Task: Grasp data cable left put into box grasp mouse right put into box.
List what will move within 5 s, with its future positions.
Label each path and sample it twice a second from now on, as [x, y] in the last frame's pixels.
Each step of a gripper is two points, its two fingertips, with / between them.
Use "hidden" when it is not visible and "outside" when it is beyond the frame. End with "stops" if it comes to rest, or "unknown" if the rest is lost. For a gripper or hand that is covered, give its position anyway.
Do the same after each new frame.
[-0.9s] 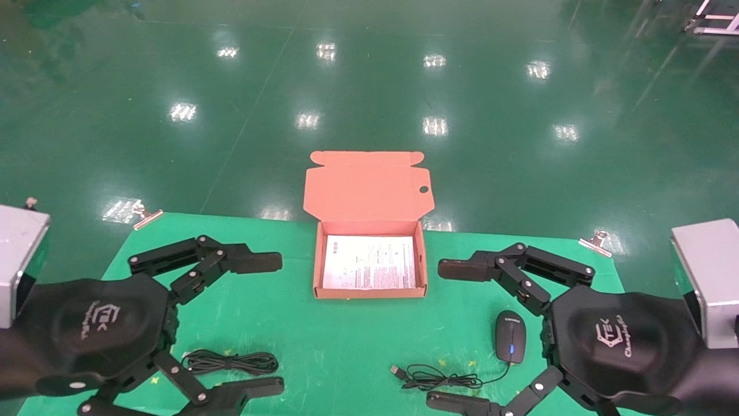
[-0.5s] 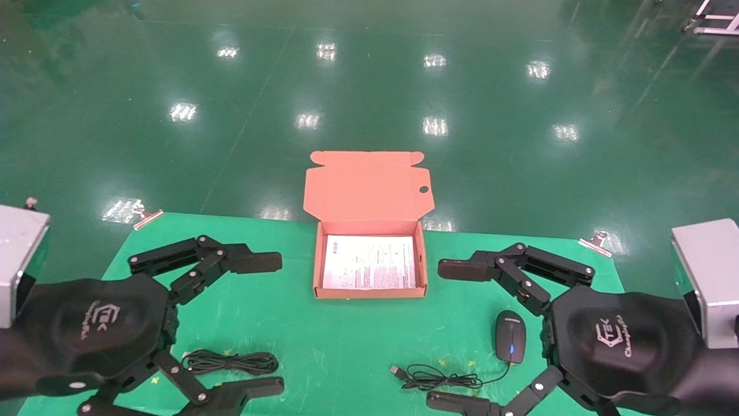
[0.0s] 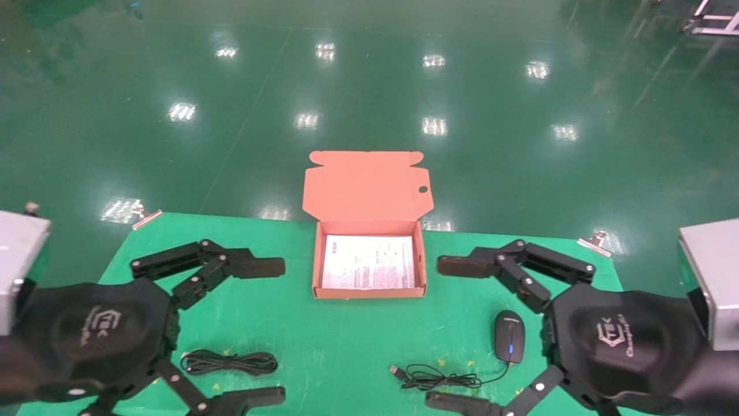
coiled black data cable: [230, 363] [230, 363] [230, 363] [230, 363] [230, 363] [230, 363] [230, 363] [230, 363] [231, 360] [232, 353] [232, 334]
robot's left gripper: [279, 388]/[280, 289] outside/[298, 351] [252, 402]/[273, 342] [233, 401]/[253, 349] [219, 404]/[232, 355] [227, 394]/[229, 348] [227, 389]/[229, 345] [228, 386]/[230, 348] [230, 379]/[231, 356] [231, 372]/[231, 364] [237, 334]/[237, 328]
robot's right gripper: [449, 392]/[451, 293] outside/[440, 361] outside/[476, 391] outside/[487, 381] outside/[481, 368] [488, 407]/[472, 360] [476, 398]/[464, 352] [474, 395]/[464, 356] [471, 388]/[464, 365] [468, 380]/[466, 373] [483, 330]/[483, 327]

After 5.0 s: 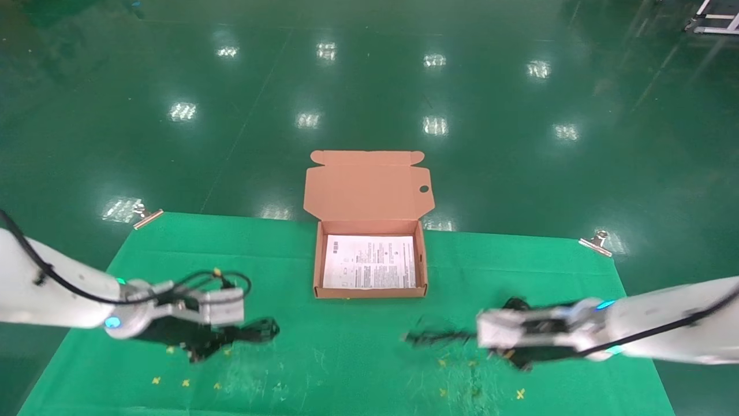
coiled black data cable: [232, 334] [261, 209] [278, 141] [259, 158] [218, 190] [201, 195] [201, 195] [219, 204] [266, 225] [345, 248] [358, 260]
black wired mouse: [512, 322] [472, 238] [401, 143] [418, 157] [394, 218] [365, 258] [354, 263] [351, 269] [358, 274] stops
robot's left gripper: [237, 334]/[237, 328] [262, 222]/[262, 217] [275, 158]/[274, 152] [254, 171]/[253, 165] [213, 199]/[212, 194] [196, 207]/[195, 202] [196, 207]/[195, 202] [202, 210]/[201, 205] [264, 231]/[264, 226] [335, 250]/[336, 246] [358, 255]/[359, 251]
robot's right gripper: [483, 330]/[483, 327] [465, 184]/[466, 180] [407, 96]/[408, 92] [394, 120]/[395, 116] [374, 171]/[375, 168] [347, 206]/[348, 203] [351, 236]/[352, 233] [373, 247]/[374, 244] [399, 238]/[403, 229] [450, 228]/[463, 204] [467, 236]/[488, 198]

